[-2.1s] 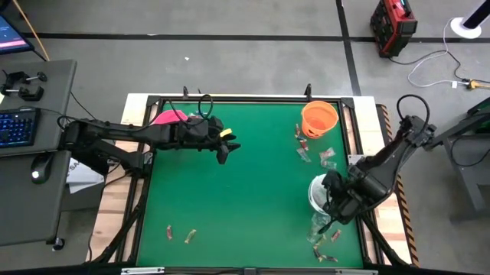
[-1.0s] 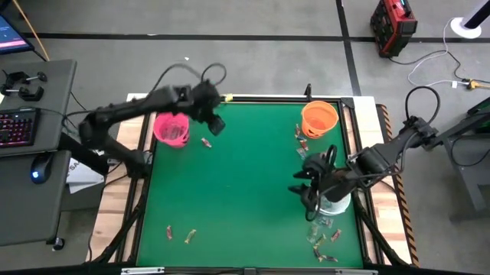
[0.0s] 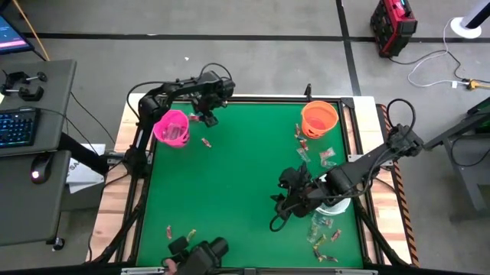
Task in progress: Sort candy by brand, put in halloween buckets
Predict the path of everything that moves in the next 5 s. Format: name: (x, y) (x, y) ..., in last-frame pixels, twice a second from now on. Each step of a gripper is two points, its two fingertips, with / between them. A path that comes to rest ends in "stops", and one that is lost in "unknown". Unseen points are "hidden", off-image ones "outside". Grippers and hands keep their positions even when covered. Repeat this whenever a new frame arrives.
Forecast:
red candy in clear wrapper: (195, 117) hidden hidden (277, 160) (309, 187) (319, 191) stops
robot's left gripper: (195, 114)/(198, 120) (195, 118)/(196, 121) (226, 113)/(226, 113) (277, 165)/(277, 165) (310, 193)/(310, 193) (320, 187)/(321, 191) (302, 172)/(303, 182) (264, 154)/(266, 161) (239, 143)/(240, 148) (233, 145)/(232, 152) (234, 144)/(232, 151)
robot's right gripper: (271, 197)/(278, 186) (271, 197)/(278, 187) (271, 189)/(276, 178) (285, 149)/(292, 135) (287, 146)/(294, 132) (287, 144)/(294, 131) (290, 140)/(298, 127) (306, 134)/(317, 130) (301, 151)/(311, 148) (295, 158)/(304, 154) (300, 161)/(302, 159)

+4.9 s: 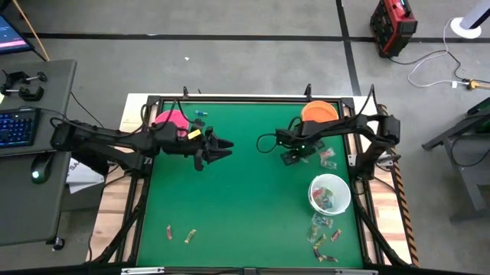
dark candy in clear wrapper: (303, 154) hidden hidden hidden (325, 198) stops
robot's left gripper: (234, 146)/(232, 152) (234, 137)/(233, 143) (233, 134)/(233, 140) (233, 135)/(233, 141) (233, 141)/(232, 147) (231, 147)/(232, 155) (231, 145)/(232, 153) (230, 144)/(231, 152) (229, 144)/(231, 151) (229, 143)/(231, 151) (228, 140)/(231, 147)
robot's right gripper: (298, 160)/(304, 157) (302, 172)/(303, 172) (335, 194)/(335, 194) (327, 197)/(335, 191) (315, 157)/(326, 155) (315, 156)/(327, 156) (319, 154)/(330, 159) (321, 153)/(331, 158) (320, 154)/(328, 158) (294, 151)/(294, 151) (315, 195)/(315, 194)

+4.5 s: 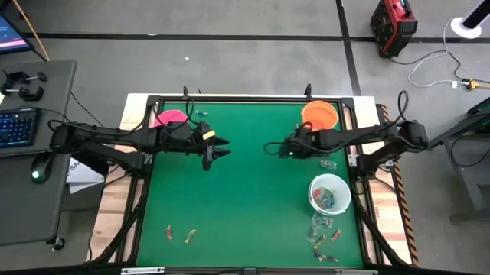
robot's left gripper: (229, 143)/(231, 151) (228, 140)/(231, 147) (230, 144)/(232, 148) (231, 146)/(233, 150) (234, 149)/(236, 153) (236, 158)/(239, 161) stops
robot's right gripper: (294, 151)/(294, 151) (315, 195)/(315, 194) (339, 200)/(340, 200) (331, 195)/(333, 194) (330, 202)/(339, 194) (314, 249)/(323, 244) (321, 254)/(332, 252) (311, 234)/(321, 233) (307, 237)/(317, 235) (309, 234)/(317, 233) (303, 252)/(303, 251)

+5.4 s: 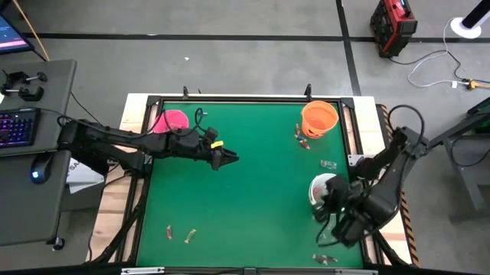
robot's left gripper: (236, 156)/(239, 159) (238, 156)/(239, 160) (238, 156)/(239, 160) (237, 160)/(239, 164) (239, 161)/(237, 168) (235, 115)/(236, 120) (236, 111)/(237, 115) (239, 110)/(239, 113) (249, 124)/(248, 126) (253, 150)/(250, 153) (235, 180)/(229, 187)
robot's right gripper: (323, 198)/(323, 198) (337, 198)/(337, 198) (329, 203)/(339, 197) (316, 154)/(329, 154) (319, 160)/(333, 159) (314, 159)/(327, 157) (320, 161)/(333, 161) (319, 165)/(331, 164) (323, 160)/(324, 159) (297, 157)/(297, 157) (327, 198)/(327, 198)

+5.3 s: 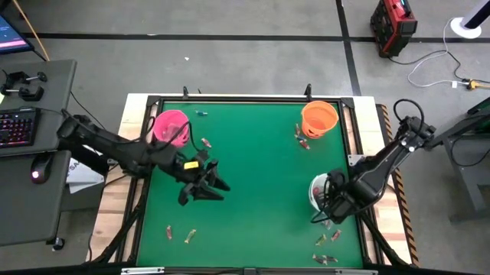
blue candy in clear wrapper: (322, 220) (322, 220) hidden (322, 220) (322, 220) (322, 220) (322, 220) (322, 220) (322, 220) (317, 222) (308, 227)
robot's left gripper: (229, 191)/(224, 198) (232, 181)/(229, 189) (233, 171)/(232, 179) stops
robot's right gripper: (334, 196)/(334, 196) (327, 199)/(336, 193) (304, 227)/(309, 214) (327, 258)/(334, 244) (326, 237)/(339, 230) (318, 235)/(331, 230) (322, 235)/(335, 228) (317, 233)/(329, 227) (315, 229)/(327, 224) (318, 229)/(320, 229) (312, 230)/(312, 230)

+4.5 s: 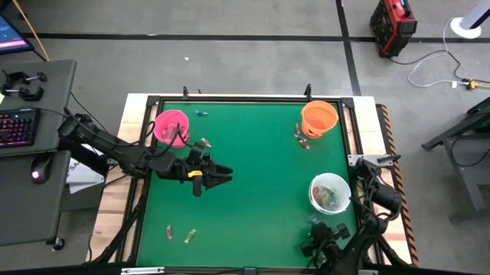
blue candy in clear wrapper: (317, 222) (308, 227) (306, 213) hidden (329, 203) stops
robot's left gripper: (233, 172)/(232, 178) (233, 172)/(232, 178) (233, 172)/(232, 179) (229, 187)/(225, 196) (222, 200)/(217, 209) (206, 194)/(205, 203) (183, 230)/(190, 235) (185, 229)/(193, 234) (187, 232)/(196, 236) (184, 234)/(193, 238) (198, 235)/(198, 235)
robot's right gripper: (318, 229)/(320, 229) (312, 230)/(312, 230) (302, 220)/(302, 220) (337, 198)/(337, 198) (333, 201)/(335, 200) (315, 176)/(321, 177) (310, 164)/(316, 162) (312, 165)/(318, 161) stops

